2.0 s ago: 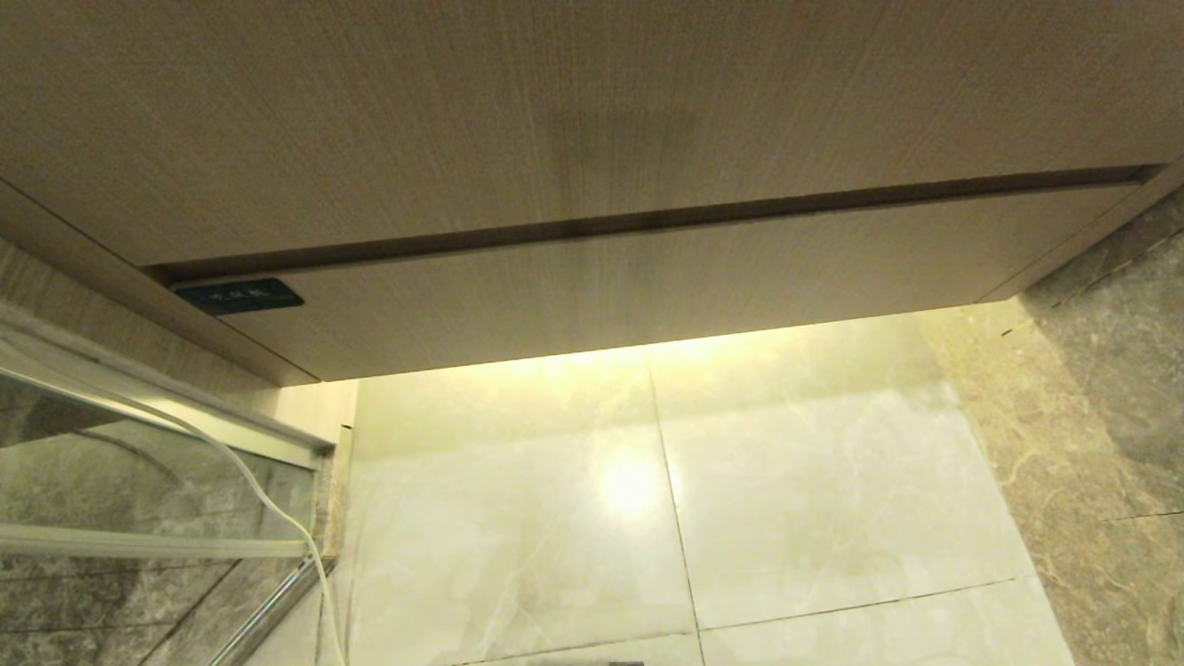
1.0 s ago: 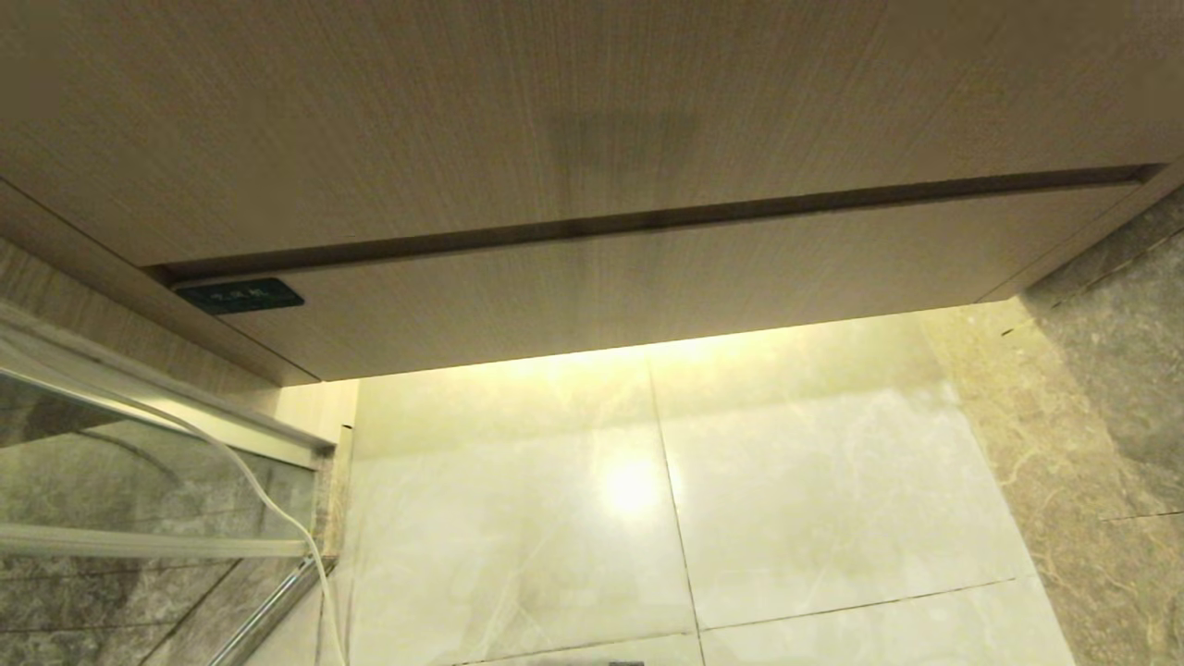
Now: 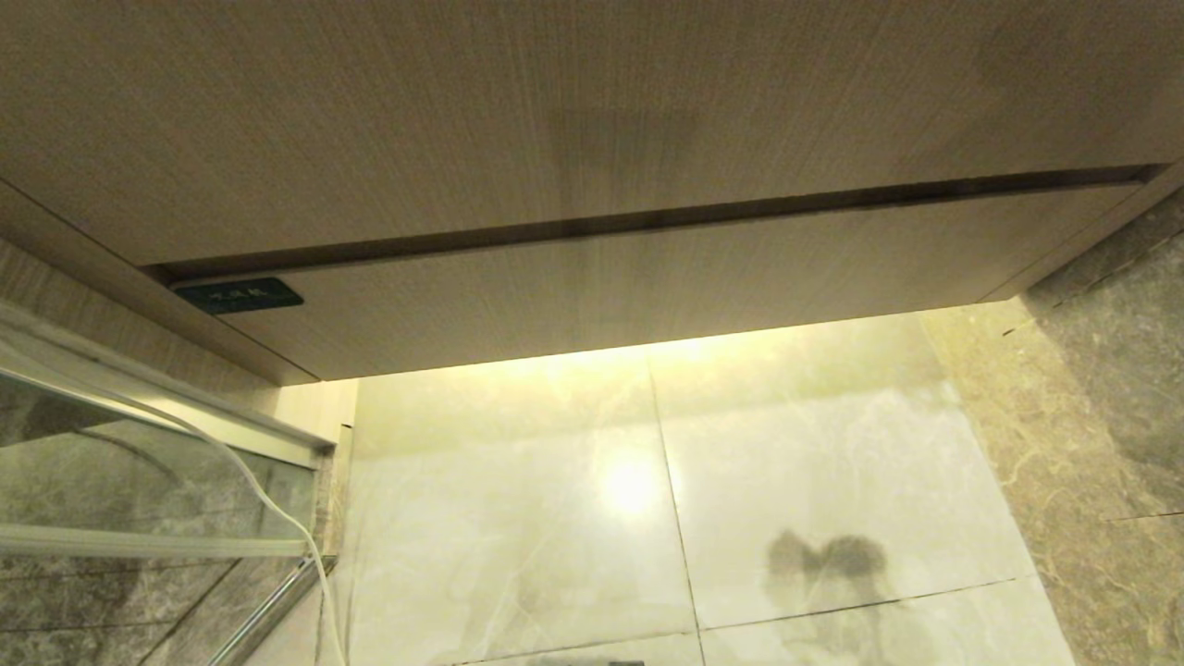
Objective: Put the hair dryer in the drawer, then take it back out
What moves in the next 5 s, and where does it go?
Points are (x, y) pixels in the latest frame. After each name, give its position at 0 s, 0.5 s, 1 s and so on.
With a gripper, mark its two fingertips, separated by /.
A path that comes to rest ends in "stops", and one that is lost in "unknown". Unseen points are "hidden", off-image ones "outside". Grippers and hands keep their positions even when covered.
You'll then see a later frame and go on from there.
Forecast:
robot's right gripper: outside (1008, 414)/(987, 384) (891, 340)/(911, 280) (817, 327)/(818, 232) (800, 286)/(811, 185) (809, 328)/(812, 227) (798, 319)/(807, 219) (793, 305)/(817, 204) (784, 301)/(817, 194) (765, 317)/(797, 215) (749, 296)/(788, 199)

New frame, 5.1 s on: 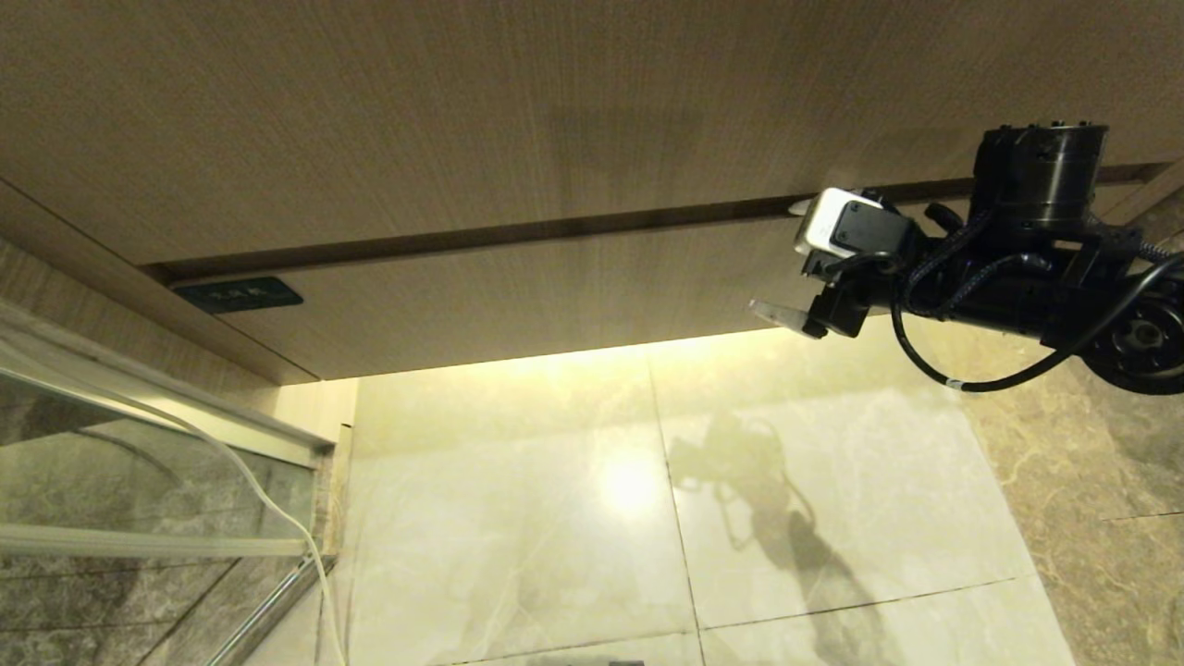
robot's right gripper: (748, 300)/(786, 203) (733, 302)/(771, 212) (739, 300)/(780, 211) (757, 349)/(788, 256) (761, 333)/(800, 236) (748, 316)/(791, 222) (733, 304)/(780, 209) (721, 297)/(767, 202) (705, 287)/(751, 196) (696, 308)/(736, 222) (706, 343)/(738, 260)

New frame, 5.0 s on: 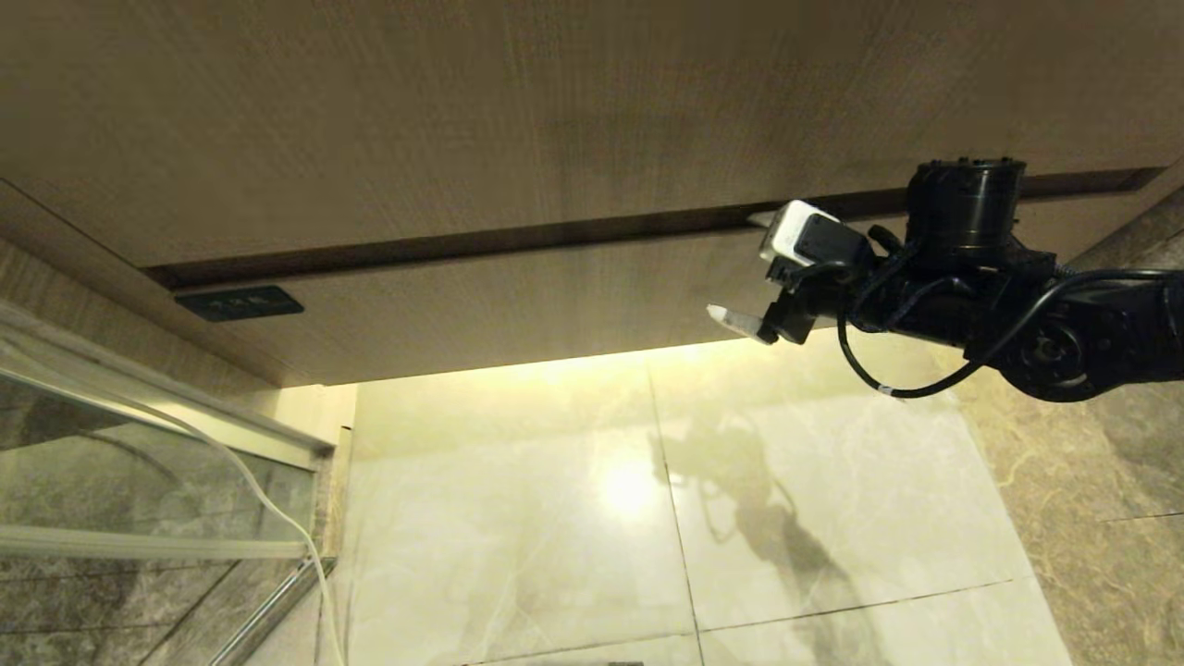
light wooden drawer: (648, 292) (650, 320) (653, 342) (667, 408) (663, 380) (664, 385) (666, 395) (669, 408) (673, 429) (676, 451) (677, 459)
robot's right gripper: (706, 343)/(738, 260) (733, 384)/(759, 300) (777, 438)/(796, 350) (857, 518)/(877, 422) outside/(1039, 513) (1084, 566)/(1113, 437) (1170, 484)/outside outside outside outside outside

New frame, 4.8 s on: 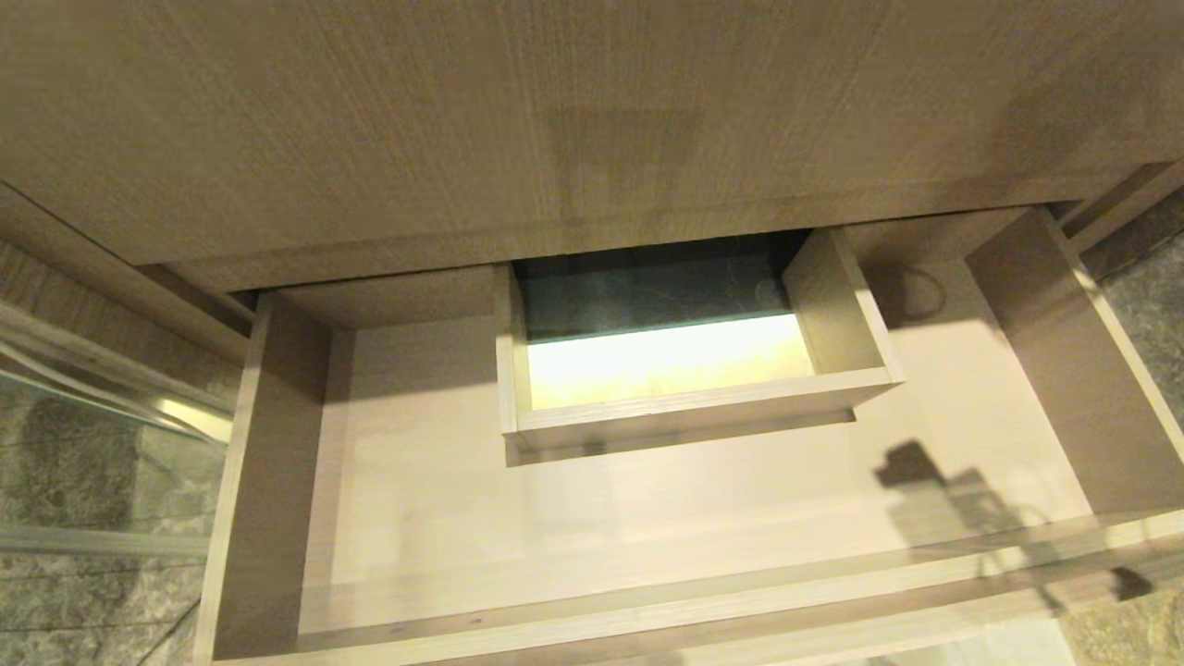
light wooden drawer: (677, 459) (677, 459) (677, 459) (678, 459) (688, 462) (687, 474) (686, 485) (682, 489) (681, 492) (683, 507) (685, 534)

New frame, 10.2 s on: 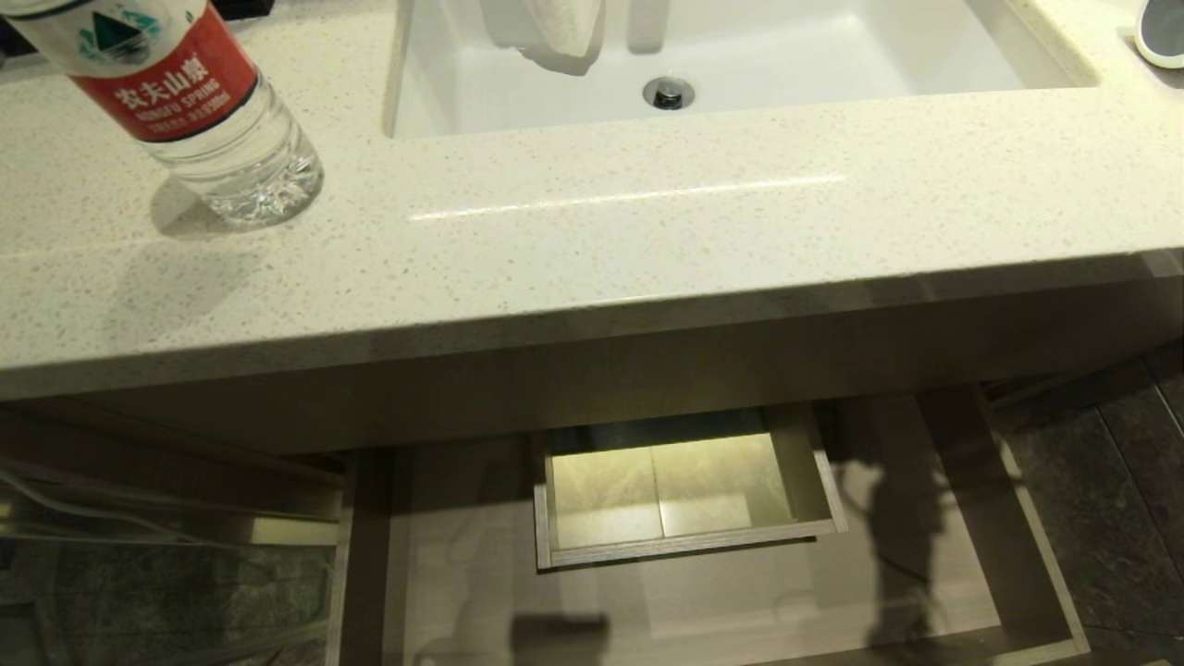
light wooden drawer: (688, 562) (688, 562) (688, 556) (685, 529) (679, 485) (675, 444) (677, 425) (683, 416) (690, 419) (696, 420) (703, 418)

